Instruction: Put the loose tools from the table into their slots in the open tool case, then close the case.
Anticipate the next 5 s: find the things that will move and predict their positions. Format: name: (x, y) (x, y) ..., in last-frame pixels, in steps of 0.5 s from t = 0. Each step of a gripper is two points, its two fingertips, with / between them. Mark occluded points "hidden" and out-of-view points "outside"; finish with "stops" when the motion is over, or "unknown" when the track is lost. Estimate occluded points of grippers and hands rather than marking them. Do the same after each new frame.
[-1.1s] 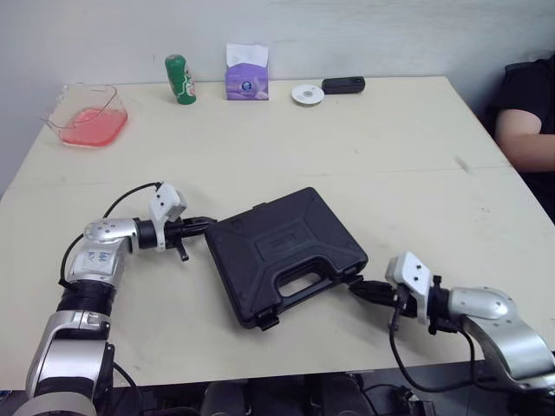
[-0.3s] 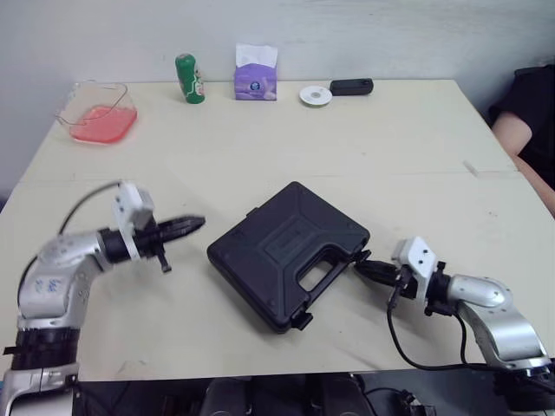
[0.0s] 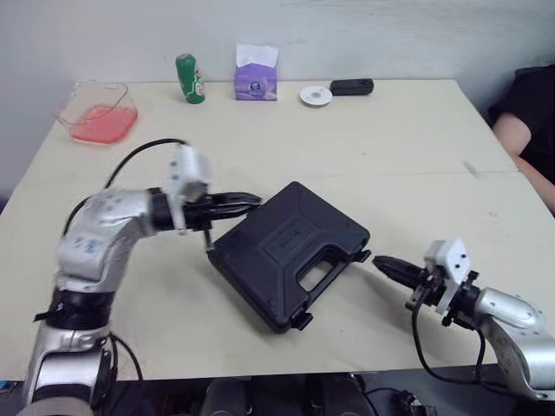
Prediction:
black plastic tool case: (289, 253) (289, 253) (291, 253) (287, 255) (278, 254) (279, 254) (282, 254) (284, 254) (285, 255) (278, 254) (275, 253)
left gripper: (262, 199)/(260, 205) (332, 239)/(330, 243) (356, 236)/(354, 239) (350, 237)/(349, 241) (344, 237)/(343, 240) (334, 227)/(332, 231) (312, 257)/(311, 261) (291, 287)/(289, 290) (286, 295)/(284, 298) (286, 293)/(284, 298) (278, 296)/(276, 300)
right gripper: (372, 263)/(375, 258) (377, 274)/(380, 270) (365, 277)/(368, 273) (355, 263)/(357, 258) (347, 254)/(349, 250) (356, 263)/(359, 258) (331, 294)/(333, 289) (306, 326)/(307, 320) (297, 329)/(298, 323) (290, 321)/(291, 315) (299, 312)/(300, 306)

